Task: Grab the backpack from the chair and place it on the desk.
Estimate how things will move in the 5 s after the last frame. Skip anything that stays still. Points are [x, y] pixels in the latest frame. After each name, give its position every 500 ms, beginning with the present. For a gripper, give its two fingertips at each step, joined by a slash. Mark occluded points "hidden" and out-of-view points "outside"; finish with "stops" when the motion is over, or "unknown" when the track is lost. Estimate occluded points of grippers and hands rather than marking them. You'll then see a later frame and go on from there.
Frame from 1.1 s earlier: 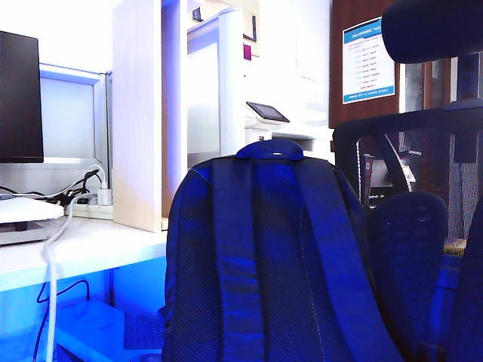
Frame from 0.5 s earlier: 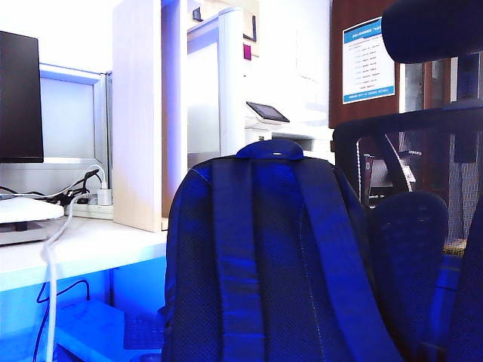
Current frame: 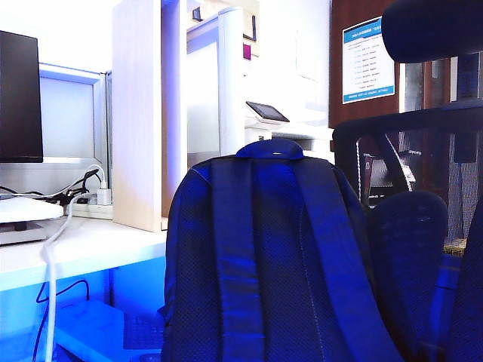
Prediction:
dark blue backpack: [273, 270] [273, 270] [273, 270] [273, 270] [275, 271] [270, 268] [229, 231] [156, 125] [78, 69] [55, 134] [51, 198]
black robot gripper: outside outside [155, 116]/[123, 132] [175, 150]/[146, 159] [199, 171]/[174, 179] [214, 176]/[194, 185] [199, 146]/[183, 155] outside outside outside outside

